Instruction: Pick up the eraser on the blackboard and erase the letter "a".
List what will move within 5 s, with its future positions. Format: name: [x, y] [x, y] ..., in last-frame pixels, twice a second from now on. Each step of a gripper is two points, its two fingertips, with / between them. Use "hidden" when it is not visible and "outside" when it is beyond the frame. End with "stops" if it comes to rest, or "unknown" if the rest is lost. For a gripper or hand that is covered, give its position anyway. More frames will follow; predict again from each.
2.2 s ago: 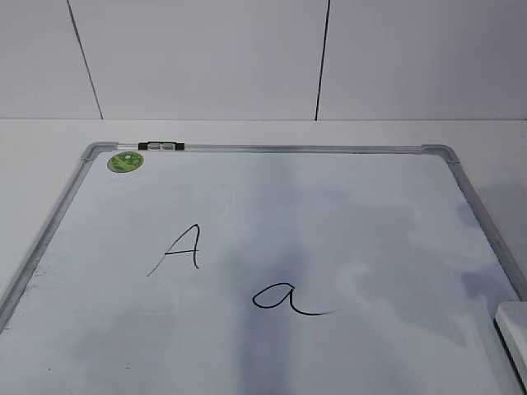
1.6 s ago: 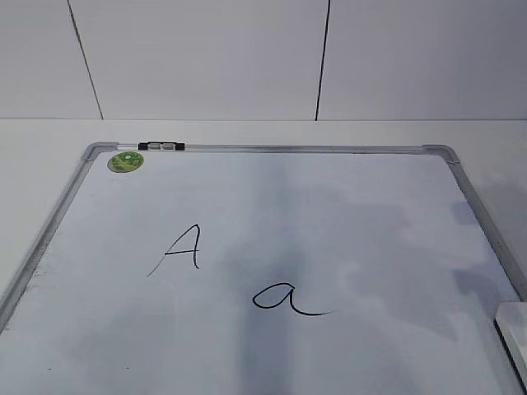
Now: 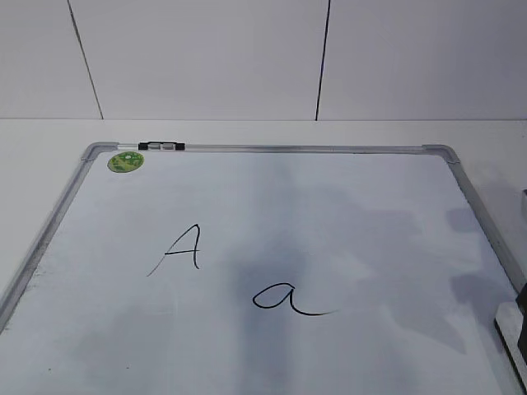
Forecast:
white board eraser: [525, 361] [525, 361] [525, 361] [525, 361] [525, 361] [525, 361] [525, 361] [525, 361] [525, 357] [525, 345] [525, 331]
right gripper: [525, 363]/[525, 360] [522, 368]/[525, 364] [521, 374]/[525, 370] [521, 379]/[525, 376] [520, 384]/[525, 381] [519, 384]/[525, 380] [516, 379]/[525, 374] [516, 379]/[525, 374] [517, 374]/[525, 370] [519, 362]/[525, 358] [522, 347]/[525, 342]

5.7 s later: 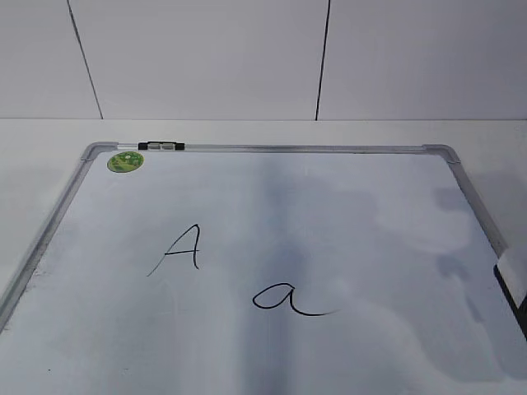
white board eraser: [525, 311] [509, 299] [491, 288] [477, 278] [477, 278] [477, 278] [477, 278] [477, 279] [477, 280] [442, 261] [371, 290]
left gripper: outside outside outside [42, 235]/[6, 237] [39, 245]/[11, 247] [42, 247]/[18, 249] [43, 249]/[21, 252] [42, 252]/[23, 255] [39, 255]/[27, 257] stops
right gripper: [525, 326]/[525, 318] [497, 311]/[524, 303] [468, 296]/[521, 287] [445, 285]/[518, 274] [445, 285]/[518, 274] [445, 286]/[518, 274] [445, 286]/[518, 274] [445, 286]/[518, 274] [445, 287]/[518, 275] [412, 270]/[479, 250] [344, 304]/[402, 274]

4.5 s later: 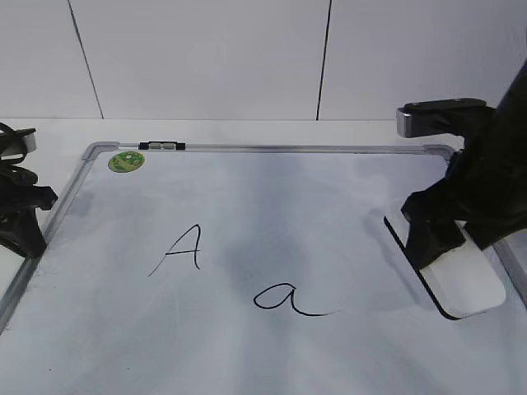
white board eraser: [445, 260] [373, 289] [326, 295] [297, 311] [288, 309] [318, 281] [341, 252] [350, 228] [358, 204] [448, 219] [506, 249]
right gripper: [415, 269]/[482, 249] [347, 303]/[405, 273] [302, 311]/[354, 277] [275, 332]/[323, 288] [266, 329]/[316, 286] [295, 299]/[344, 264] [316, 268]/[366, 237] [323, 242]/[375, 212] [331, 216]/[385, 187] [418, 228]/[475, 208] [476, 253]/[525, 246]

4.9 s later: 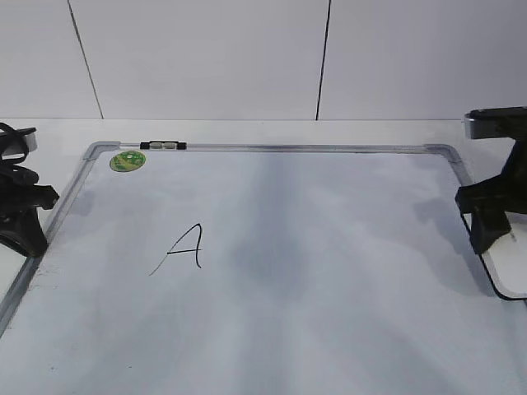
white board eraser: [506, 249] [503, 248] [500, 246] [493, 251] [486, 256] stops
left gripper: [41, 254]/[30, 256] [41, 254]/[30, 256] [41, 254]/[30, 256] [41, 254]/[30, 256] [41, 254]/[30, 256] [52, 224]/[27, 227] [20, 164]/[2, 167] outside outside outside outside
right gripper: [478, 253]/[525, 247] [473, 252]/[525, 245] [468, 251]/[525, 243] [464, 251]/[525, 244] [463, 245]/[525, 241] [474, 239]/[525, 235] [499, 220]/[525, 216] outside outside outside outside

